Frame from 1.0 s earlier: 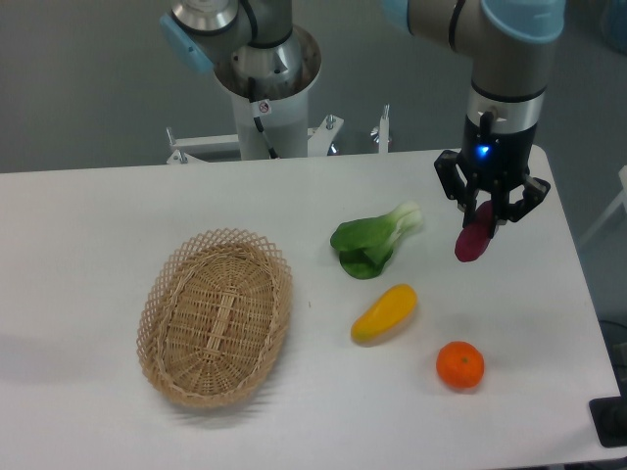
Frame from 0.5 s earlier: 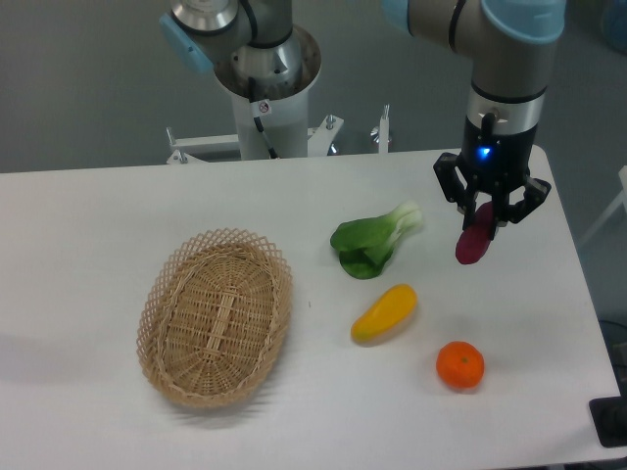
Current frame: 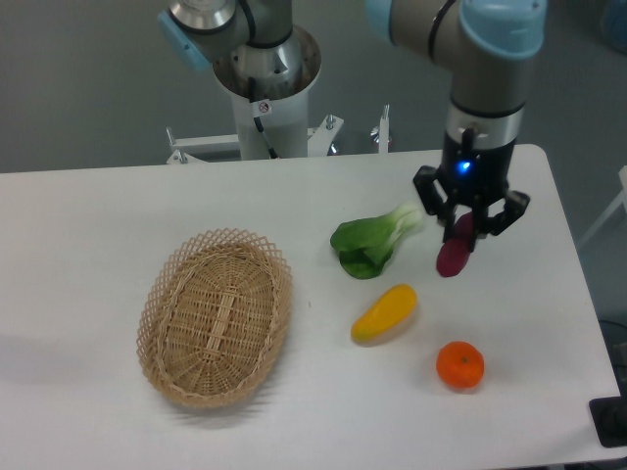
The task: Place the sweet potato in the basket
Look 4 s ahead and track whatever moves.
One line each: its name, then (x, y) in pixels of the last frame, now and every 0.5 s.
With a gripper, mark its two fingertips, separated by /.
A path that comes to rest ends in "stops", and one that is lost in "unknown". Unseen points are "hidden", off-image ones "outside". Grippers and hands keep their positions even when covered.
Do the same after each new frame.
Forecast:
purple sweet potato: (458, 245) (362, 277) (266, 309) (215, 313) (214, 309) (214, 321) stops
gripper: (472, 245)/(450, 238) (399, 278)/(377, 272) (280, 309)/(260, 302) (222, 320)/(205, 312) (219, 316)/(203, 307) (231, 330)/(186, 307) (236, 352)/(186, 329) (308, 332)/(255, 307) (374, 290)/(318, 263)

